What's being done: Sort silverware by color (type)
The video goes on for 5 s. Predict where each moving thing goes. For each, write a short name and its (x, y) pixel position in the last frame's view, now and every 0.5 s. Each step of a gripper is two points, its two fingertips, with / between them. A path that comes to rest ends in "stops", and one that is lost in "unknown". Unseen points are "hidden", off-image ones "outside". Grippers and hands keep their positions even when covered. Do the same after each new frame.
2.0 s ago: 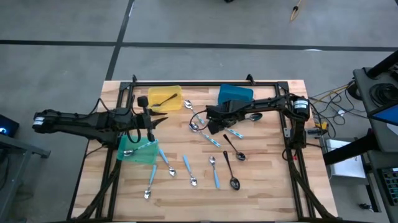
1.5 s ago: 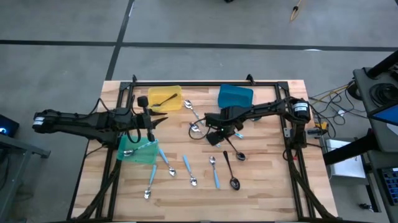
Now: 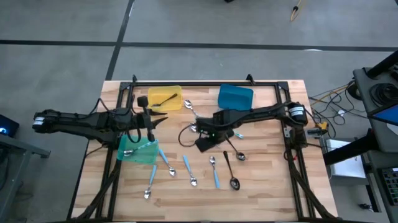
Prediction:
blue-handled spoon: (215, 172) (215, 172) (215, 172) (215, 172) (215, 171) (208, 167) (201, 163) (197, 161) hidden hidden hidden
robot's left gripper: (167, 114)/(168, 117) (169, 117)/(169, 119) (174, 126)/(174, 128) (175, 125)/(175, 127) (175, 125)/(175, 127) (175, 125)/(175, 127) (175, 125)/(175, 127) (175, 124)/(175, 126) (176, 125)/(176, 127) (176, 123)/(176, 125) (176, 119)/(176, 122)
robot's right gripper: (208, 150)/(212, 148) (214, 173)/(218, 171) (213, 169)/(217, 167) (213, 171)/(217, 169) (213, 171)/(217, 169) (213, 170)/(213, 170) (198, 167)/(198, 167) (199, 144)/(199, 143) (213, 109)/(213, 108) (226, 89)/(226, 89) (225, 88)/(225, 88)

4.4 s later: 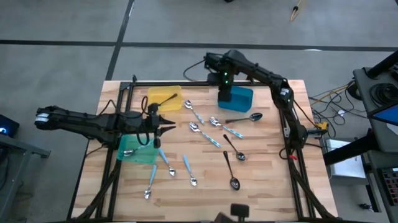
robot's left gripper: (175, 124)/(176, 126) (176, 119)/(176, 122) (176, 120)/(176, 122) (175, 121)/(176, 123) (179, 124)/(179, 126) (180, 136)/(180, 138) (187, 145)/(187, 147) (189, 145)/(189, 147) (182, 142)/(182, 144) (173, 137)/(173, 139) (171, 136)/(172, 138)
robot's right gripper: (224, 91)/(224, 91) (226, 88)/(226, 88) (226, 90)/(226, 89) (232, 91)/(232, 91) (221, 91)/(221, 91) (223, 107)/(223, 107) (225, 109)/(225, 109) (226, 111)/(226, 110) (217, 114)/(217, 114) (212, 126)/(212, 126) (206, 134)/(206, 133)

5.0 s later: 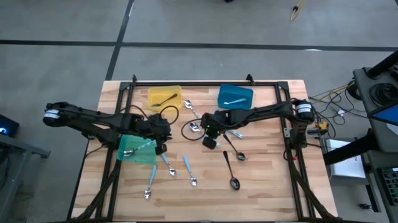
spoon with teal checkered handle: (205, 134) (205, 134) (205, 134) (204, 134) (204, 134) (199, 131) (190, 124) (186, 121) (190, 123) (197, 131) hidden
robot's left gripper: (171, 136)/(172, 138) (172, 136)/(173, 138) (173, 136)/(173, 139) (173, 136)/(173, 138) (173, 136)/(174, 138) (174, 135)/(175, 137) (174, 135)/(175, 138) (171, 140)/(172, 142) (172, 133)/(172, 136) (183, 129)/(184, 135) (196, 130)/(197, 137)
robot's right gripper: (206, 134)/(206, 133) (206, 139)/(208, 134) (207, 139)/(208, 134) (207, 141)/(208, 137) (206, 138)/(207, 137) (202, 132)/(202, 132) (191, 125)/(191, 124) (186, 121)/(186, 121) (190, 123)/(191, 122) (201, 133)/(201, 132) (201, 135)/(202, 134)

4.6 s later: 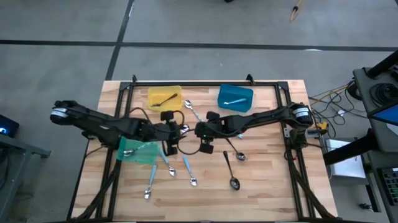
robot's left gripper: (186, 129)/(187, 136) (197, 129)/(198, 136) (200, 131)/(200, 137) (197, 125)/(198, 131) (198, 124)/(198, 132) (200, 127)/(200, 135) (203, 129)/(202, 137) (202, 129)/(202, 137) (200, 130)/(200, 136) (200, 133)/(200, 133) (200, 133)/(200, 133)

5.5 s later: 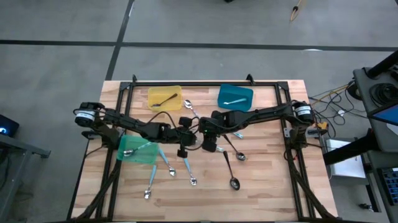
spoon with teal checkered handle: (206, 145) (206, 145) (206, 145) (207, 146) (207, 146) (206, 146) (203, 142) (197, 138) (194, 133) stops
robot's left gripper: (197, 138)/(197, 138) (199, 140)/(199, 141) (197, 138)/(197, 143) (198, 137)/(198, 143) (198, 139)/(198, 145) (196, 139)/(196, 143) (194, 142)/(194, 142) (188, 137)/(188, 137) (183, 131)/(183, 131) (187, 131)/(187, 132) (187, 131)/(187, 131)
robot's right gripper: (205, 137)/(207, 132) (210, 133)/(211, 128) (213, 132)/(214, 126) (213, 131)/(215, 126) (213, 131)/(214, 125) (213, 131)/(215, 125) (213, 130)/(214, 125) (212, 129)/(213, 124) (207, 132)/(208, 126) (201, 135)/(201, 129) (202, 135)/(202, 129)

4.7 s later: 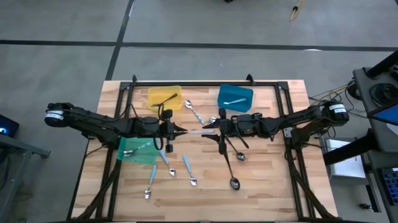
spoon with teal checkered handle: (196, 132) (196, 132) (195, 131) (195, 128) (197, 117) (197, 111) (198, 111) (198, 111) (198, 112) (192, 117) (163, 136)
robot's left gripper: (187, 131)/(187, 132) (187, 131)/(187, 131) (187, 131)/(187, 131) (186, 124)/(187, 129) (183, 114)/(186, 122) (194, 112)/(197, 120) (200, 107)/(203, 114) (201, 108)/(202, 111) (203, 110)/(203, 111) (197, 112)/(197, 113) (161, 137)/(161, 137)
robot's right gripper: (201, 135)/(202, 129) (201, 135)/(202, 129) (201, 132)/(201, 131) (202, 130)/(202, 130) (206, 115)/(207, 115) (205, 112)/(205, 112) (204, 113)/(205, 112) (204, 113)/(205, 112) (204, 113)/(205, 112) (206, 114)/(211, 109) (215, 111)/(219, 105)

